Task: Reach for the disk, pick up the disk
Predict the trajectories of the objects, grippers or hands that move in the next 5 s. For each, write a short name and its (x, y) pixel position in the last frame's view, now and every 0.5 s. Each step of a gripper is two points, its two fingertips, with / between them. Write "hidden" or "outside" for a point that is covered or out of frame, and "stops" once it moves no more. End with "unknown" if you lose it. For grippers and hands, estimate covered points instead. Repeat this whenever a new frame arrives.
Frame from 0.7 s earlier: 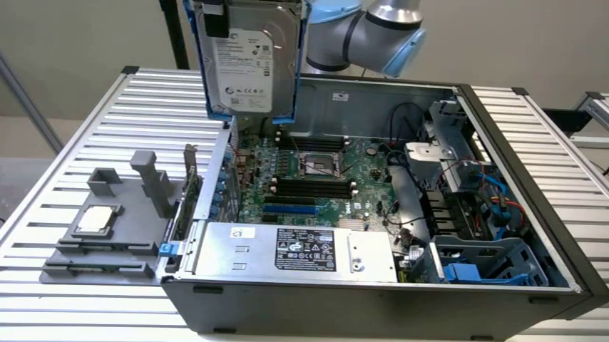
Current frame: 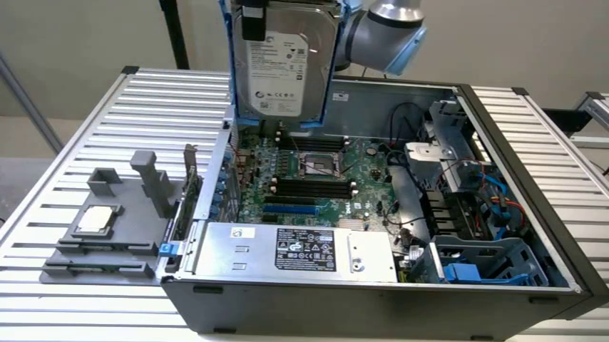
hard disk in blue caddy: (284, 61) (305, 64) (326, 68) (347, 73) (367, 78) (387, 83) (407, 87) (425, 92) (446, 99) (465, 105) (487, 113)
gripper: (252, 23)/(251, 35) (274, 25)/(274, 38) (297, 29)/(298, 42) (320, 33)/(322, 47) (340, 38)/(343, 52) (359, 43)/(363, 58) (379, 48)/(384, 63) (400, 54)/(406, 70) (420, 60)/(428, 77) (442, 67)/(450, 84) (463, 75)/(474, 92)

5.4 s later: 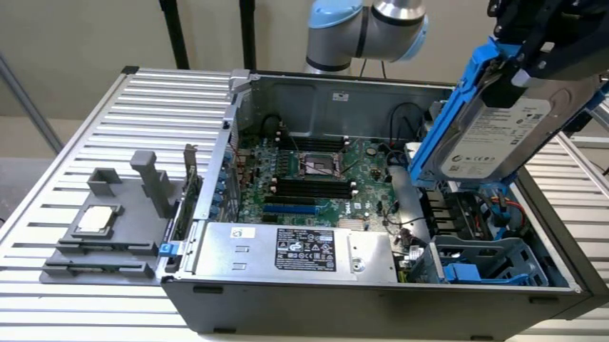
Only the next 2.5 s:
hard disk in blue caddy: (504, 120) (525, 127) (547, 136) (566, 144) (573, 148) (577, 149)
gripper: (482, 81)/(493, 99) (505, 89)/(518, 108) (528, 98)/(542, 118) (552, 106)/(568, 127) (567, 110)/(585, 132) (567, 110)/(585, 132)

